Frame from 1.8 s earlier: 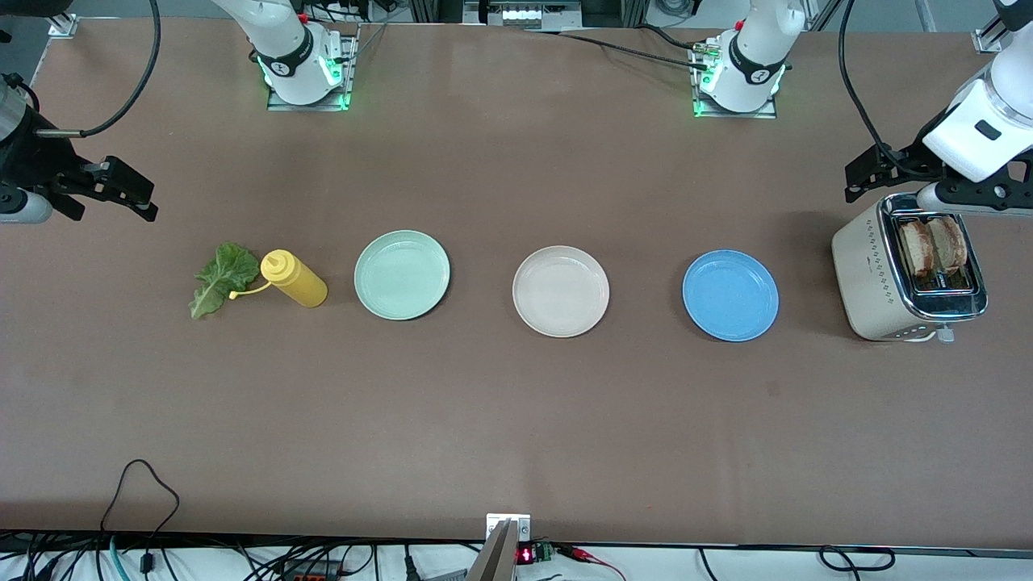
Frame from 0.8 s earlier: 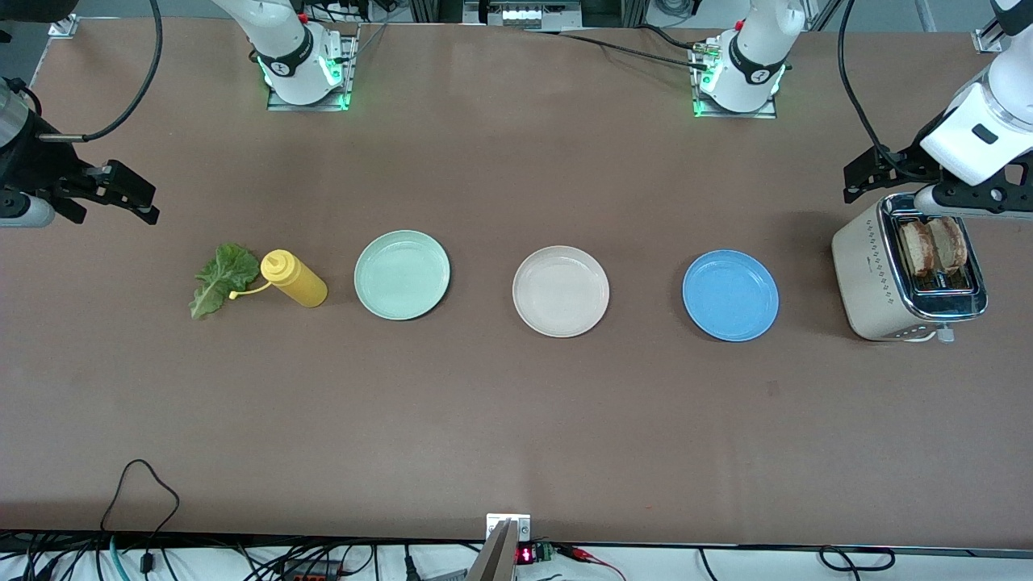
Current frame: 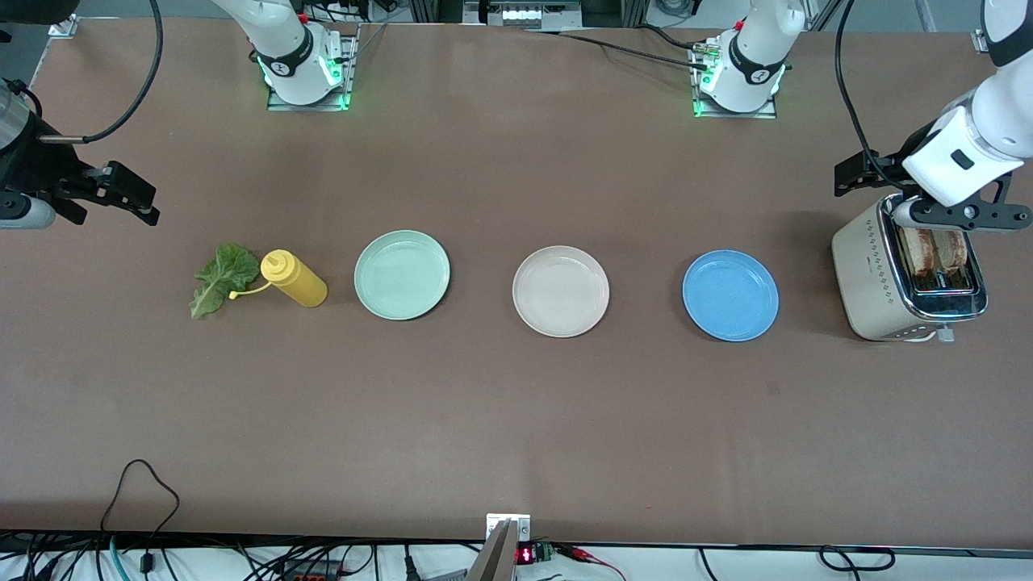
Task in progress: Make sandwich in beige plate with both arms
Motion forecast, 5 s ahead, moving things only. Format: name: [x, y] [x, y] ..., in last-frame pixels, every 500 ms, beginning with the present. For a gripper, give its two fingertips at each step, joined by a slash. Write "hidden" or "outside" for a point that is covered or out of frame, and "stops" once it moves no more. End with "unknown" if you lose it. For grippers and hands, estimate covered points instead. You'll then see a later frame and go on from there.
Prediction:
bread slice: [914, 250] [914, 250] [914, 250] [914, 250] [917, 252] [924, 252] [870, 241] [810, 229] [750, 224] [688, 248] [626, 272]
robot's left gripper: [839, 190]/[901, 194] [894, 199]/[965, 197] [903, 242]/[965, 238] [899, 254]/[954, 251] [906, 248]/[934, 246] [920, 238]/[925, 237] [950, 213]/[957, 212] [896, 214]/[902, 214] [764, 205]/[769, 207] [665, 239]/[668, 240] [600, 277]/[602, 278]

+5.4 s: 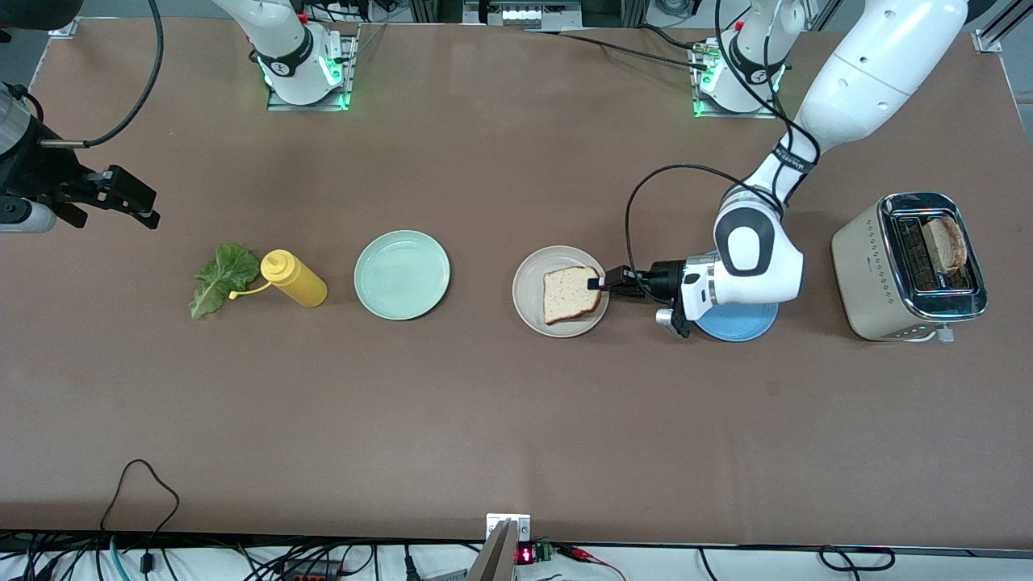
robot's left gripper: [589, 286]/[590, 287] [575, 283]/[576, 284] [575, 281]/[582, 286] [607, 273]/[623, 293] [652, 261]/[677, 285] [703, 254]/[741, 277] [741, 237]/[789, 260] [809, 235]/[872, 248] [851, 219]/[914, 226] [843, 209]/[906, 217] [839, 208]/[902, 216]
robot's right gripper: [86, 222]/[153, 223] [86, 222]/[153, 223] [97, 225]/[162, 226] [131, 230]/[191, 219] [160, 260]/[204, 229] [188, 277]/[214, 234] [214, 295]/[232, 250] [253, 296]/[266, 253] [273, 298]/[285, 257] [289, 299]/[300, 258] [301, 298]/[310, 259]

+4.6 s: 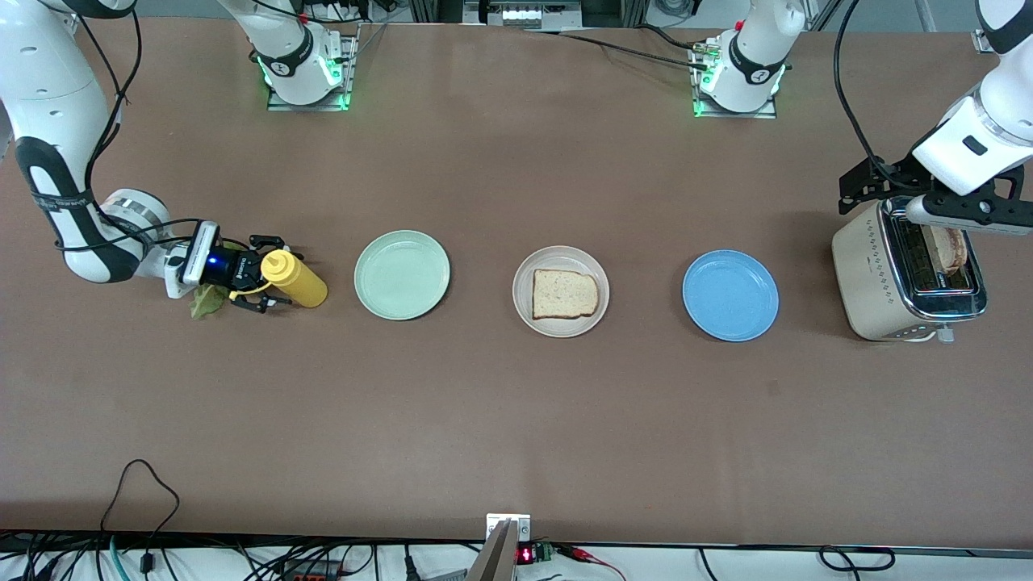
yellow mustard bottle: [294, 279] [294, 279] [292, 287] [307, 308] [340, 318] [382, 313] [418, 298] [463, 289] [489, 287] [489, 290] [474, 296]
robot's right gripper: [291, 300]/[301, 259] [302, 298]/[311, 260] [310, 300]/[315, 278] [320, 330]/[325, 309] [351, 341]/[358, 320] [385, 335]/[393, 314] [423, 319]/[428, 300] [464, 310]/[465, 295] [481, 310]/[481, 296] [483, 313]/[483, 300] [473, 318]/[475, 303]

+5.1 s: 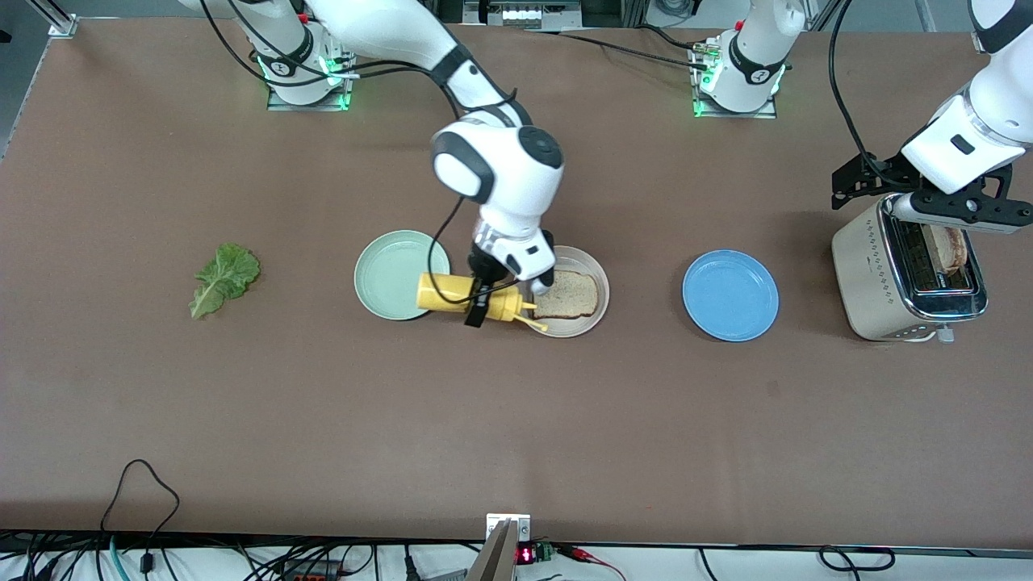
yellow mustard bottle: [471, 297] [390, 313] [353, 306] [316, 302] [298, 296] [296, 293] [302, 288] stops
robot's right gripper: [467, 320]/[468, 305] [398, 332]/[401, 312] [355, 326]/[358, 305] [324, 321]/[328, 300] [312, 314]/[316, 295] [315, 306]/[319, 288] [322, 301]/[326, 283] [317, 299]/[321, 276] [296, 308]/[306, 266] [267, 299]/[275, 257] [222, 294]/[230, 251]

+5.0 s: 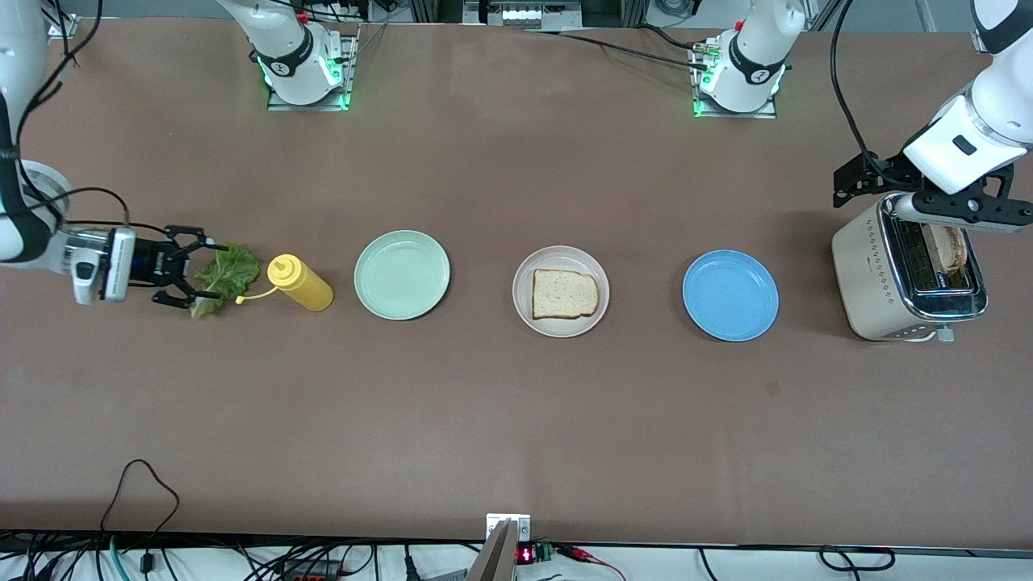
green lettuce leaf: [224, 278] [224, 278] [224, 278] [224, 278] [224, 278] [223, 278] [217, 279] [183, 265] [156, 227] [275, 219] [422, 234]
robot's right gripper: [222, 294]/[230, 251] [171, 287]/[193, 252] [156, 268]/[195, 256] [157, 275]/[205, 277] [170, 295]/[214, 297] [175, 301]/[208, 302] [191, 303]/[194, 303] [161, 295]/[163, 295] [157, 256]/[159, 254] [281, 237]/[282, 234] [438, 230]/[438, 227]

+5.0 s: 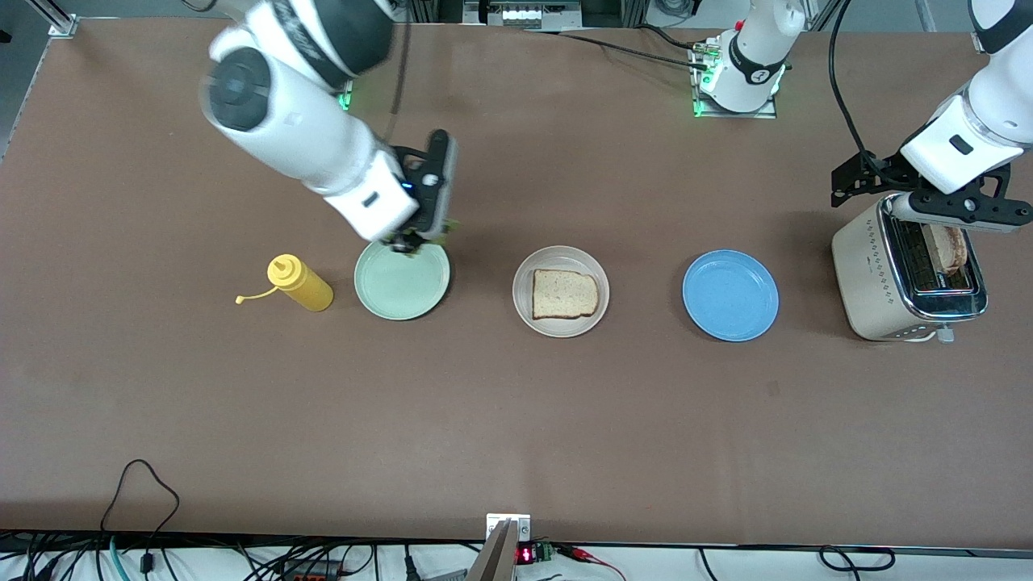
green lettuce leaf: [423, 234] [495, 272] [528, 296] [544, 304] [554, 303] stops
robot's left gripper: [835, 202]/[898, 210] [836, 202]/[898, 210] [836, 202]/[898, 210] [836, 202]/[898, 210] [836, 202]/[898, 210] [836, 202]/[898, 210] [841, 206]/[903, 211] [920, 225]/[980, 217] [949, 249]/[1012, 243] [934, 256]/[984, 252] [935, 238]/[953, 237]
robot's right gripper: [439, 230]/[439, 228] [521, 265]/[521, 262] [544, 296]/[544, 294] [562, 303]/[563, 301] [572, 300]/[575, 291] [551, 312]/[574, 275] [471, 301]/[516, 269] [340, 342]/[387, 322] [191, 343]/[241, 327] [115, 282]/[177, 275] [112, 213]/[177, 208]

